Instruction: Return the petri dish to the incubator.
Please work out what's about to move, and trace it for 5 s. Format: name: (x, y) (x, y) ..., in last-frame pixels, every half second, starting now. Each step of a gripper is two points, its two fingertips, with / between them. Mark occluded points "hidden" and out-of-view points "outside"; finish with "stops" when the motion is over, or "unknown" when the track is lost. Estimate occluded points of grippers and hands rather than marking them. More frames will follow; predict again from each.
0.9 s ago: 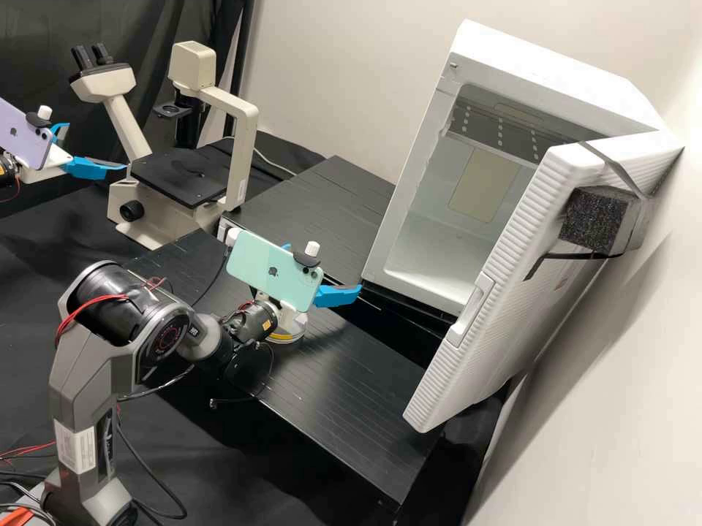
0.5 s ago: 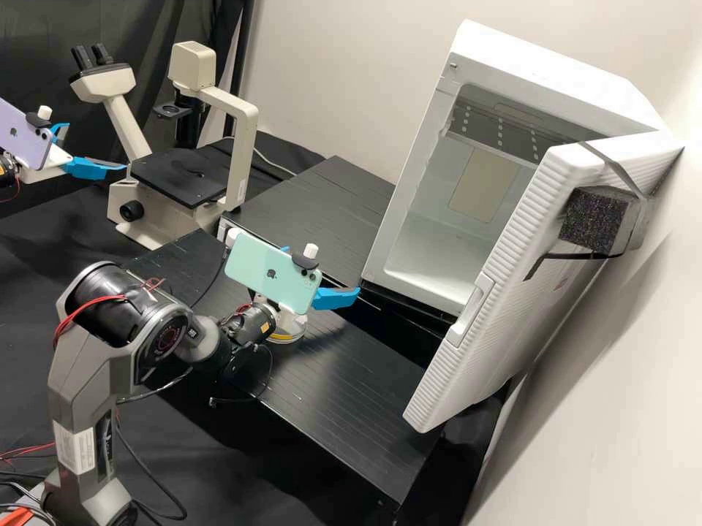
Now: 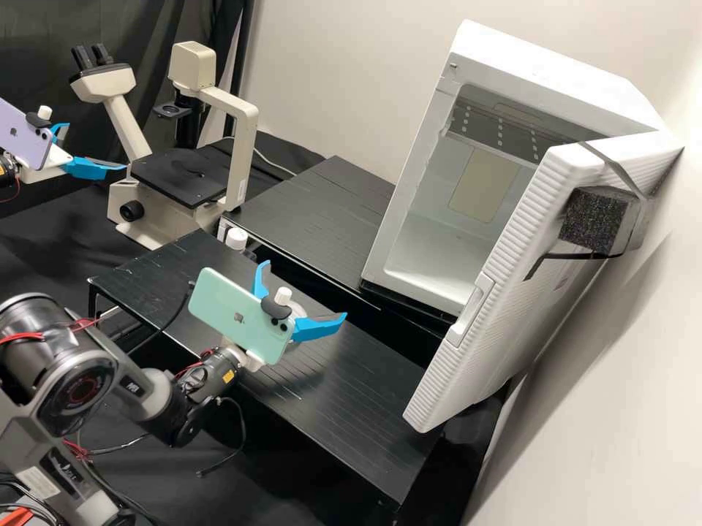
clear petri dish with yellow contents: (280, 321) (280, 321) (280, 321) (280, 321) (281, 321) (281, 321) (312, 319) (399, 296) (450, 278) (459, 274) (461, 273)
robot's right gripper: (343, 320)/(268, 267) (326, 344)/(251, 293) (317, 348)/(241, 303) (310, 339)/(254, 306) (309, 339)/(253, 306) (308, 339)/(252, 306) (327, 339)/(271, 305) (435, 305)/(382, 268) (496, 292)/(444, 255) (497, 279)/(447, 244) (497, 292)/(434, 245)

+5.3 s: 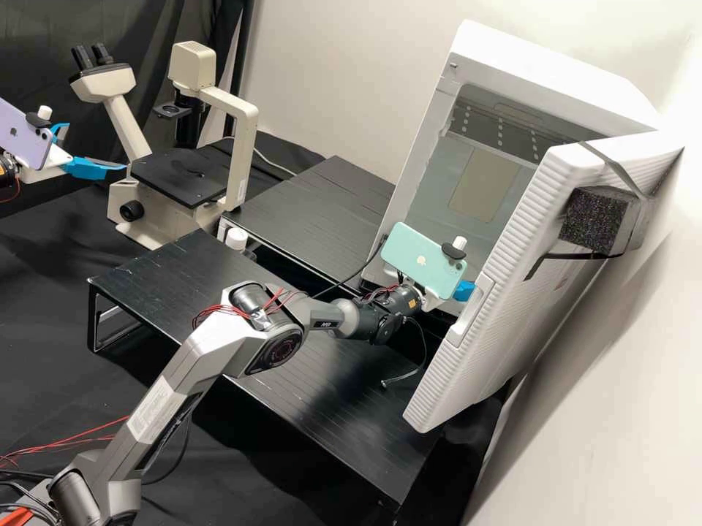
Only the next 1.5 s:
robot's right gripper: (498, 292)/(434, 247) (488, 295)/(424, 247) (469, 301)/(399, 240) (387, 326)/(317, 257)

